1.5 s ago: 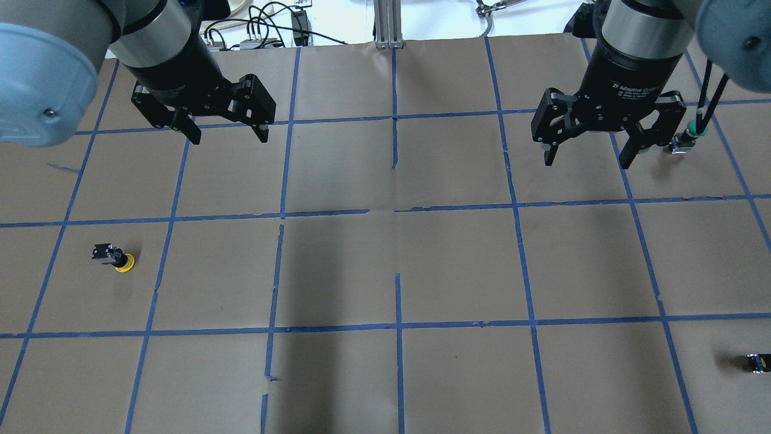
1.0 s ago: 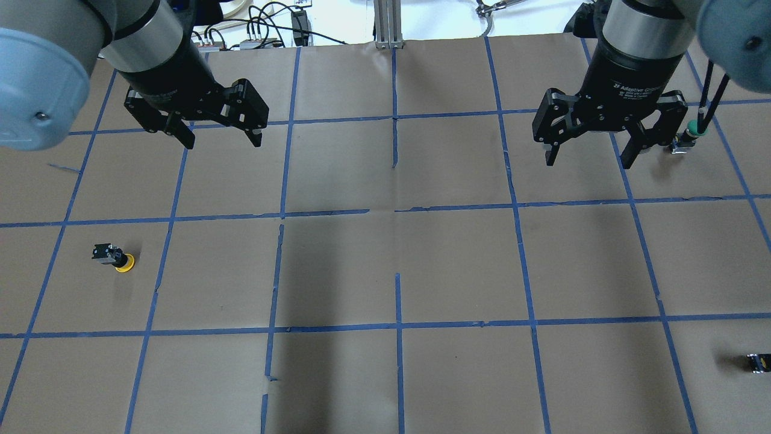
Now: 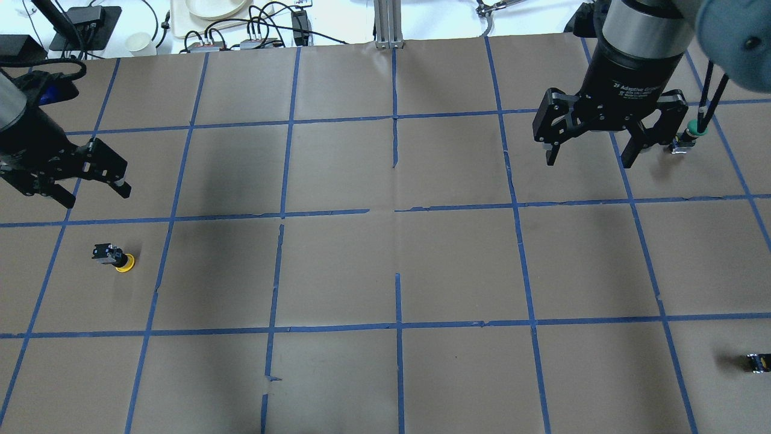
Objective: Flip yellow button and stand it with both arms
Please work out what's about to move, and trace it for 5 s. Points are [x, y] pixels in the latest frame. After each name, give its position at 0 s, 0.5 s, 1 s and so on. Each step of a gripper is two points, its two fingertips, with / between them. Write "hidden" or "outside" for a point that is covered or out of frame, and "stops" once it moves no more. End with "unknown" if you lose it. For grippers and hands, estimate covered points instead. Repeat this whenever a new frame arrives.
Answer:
yellow push button: [113, 258] [113, 258] [113, 258] [113, 258] [113, 258] [113, 258] [121, 252] [141, 237] [160, 222] [236, 200] [264, 201]
robot's left gripper: [74, 204]/[126, 194] [46, 225]/[99, 218] [54, 248]/[101, 245] [72, 249]/[115, 248] [82, 249]/[120, 249] [91, 251]/[116, 251] [93, 251]/[114, 251] [91, 241]/[108, 243] [130, 216]/[143, 218] [218, 196]/[224, 194] [243, 202]/[244, 197]
robot's right gripper: [551, 161]/[620, 164] [551, 162]/[620, 166] [551, 164]/[620, 167] [551, 164]/[620, 167] [549, 160]/[618, 164] [549, 160]/[616, 164] [548, 156]/[616, 168] [527, 148]/[589, 176] [489, 135]/[538, 178] [474, 130]/[519, 179] [463, 117]/[500, 172]

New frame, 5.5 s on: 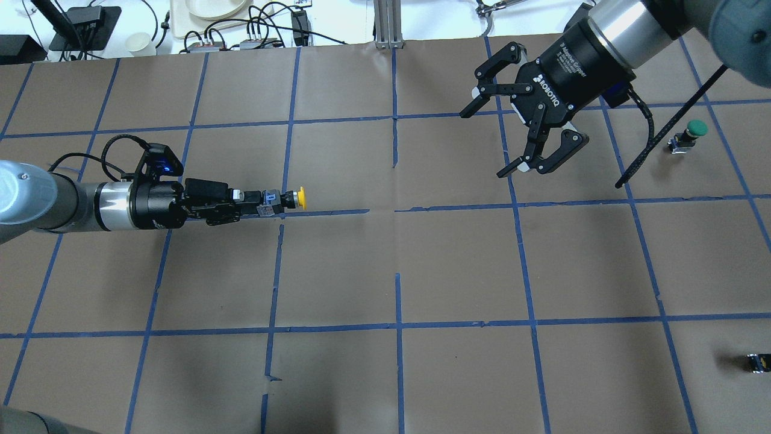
yellow push button: [282, 200] [330, 190] [366, 178] [408, 157] [427, 149] [431, 149] [432, 148] [432, 147] [441, 143] [462, 138] [482, 132]
robot's left gripper: [265, 206]/[262, 197] [313, 195]/[309, 186] [348, 185]/[345, 175] [393, 164]/[392, 152] [406, 161]/[405, 149] [410, 161]/[410, 148] [411, 160]/[410, 148] [411, 160]/[410, 147] [411, 160]/[410, 147] [404, 154]/[401, 119] [347, 163]/[352, 118]
robot's right gripper: [464, 119]/[498, 174] [457, 122]/[486, 177] [443, 132]/[469, 187] [434, 128]/[456, 182] [434, 124]/[456, 177] [435, 118]/[455, 171] [434, 118]/[453, 168] [434, 130]/[445, 160] [435, 133]/[443, 156] [440, 128]/[449, 152] [482, 112]/[492, 136]

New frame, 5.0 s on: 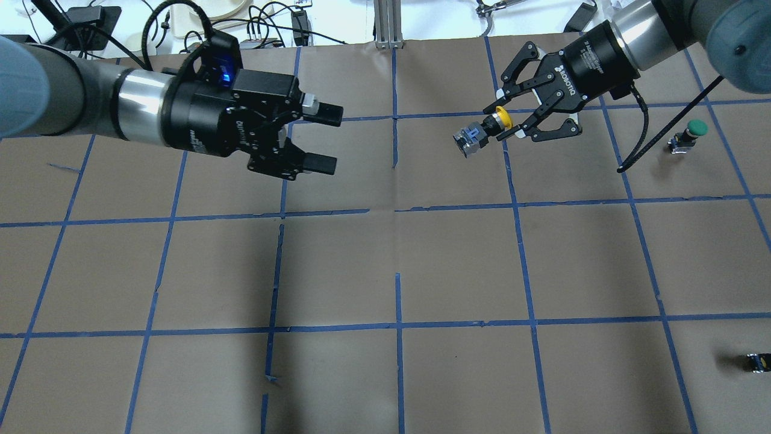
yellow push button: [483, 131] [561, 151] [638, 170] [681, 169] [707, 184] [719, 198] [726, 201] hidden hidden [718, 228] [718, 228]
robot's left gripper: [338, 166]/[345, 121] [218, 194]/[256, 165] [174, 163]/[232, 149] [201, 147]/[262, 139] [221, 154]/[282, 145] [227, 162]/[288, 154] stops
robot's right gripper: [485, 114]/[497, 138] [557, 151]/[576, 164] [621, 154]/[644, 159] [668, 153]/[692, 157] [696, 168]/[719, 176] [719, 183]/[742, 194] [730, 185]/[749, 198] [732, 197]/[748, 213] [726, 207]/[740, 224] [725, 207]/[742, 228] [727, 196]/[756, 228]

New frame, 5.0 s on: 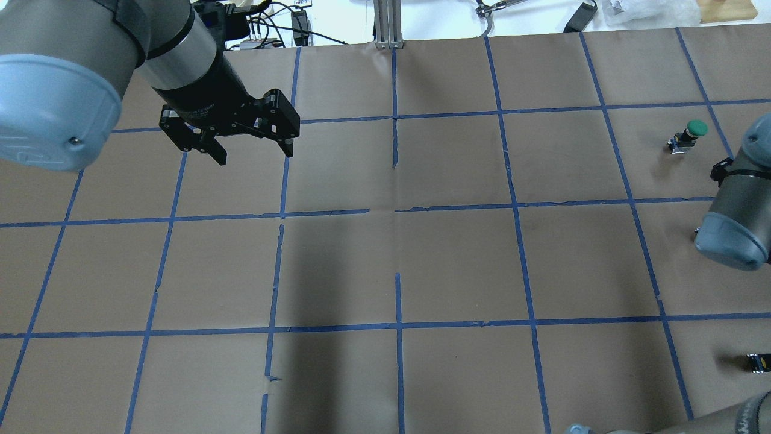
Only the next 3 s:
robot's left gripper: [228, 160]/[288, 152] [225, 157]/[286, 148] [224, 156]/[285, 148] [224, 154]/[284, 146] [210, 151]/[270, 141] [196, 153]/[258, 146] [194, 157]/[256, 150]
robot's right gripper: [728, 195]/[758, 227] [740, 162]/outside [693, 122]/[752, 143] [608, 131]/[673, 144] [563, 168]/[632, 169] [553, 180]/[622, 181] [551, 179]/[620, 180]

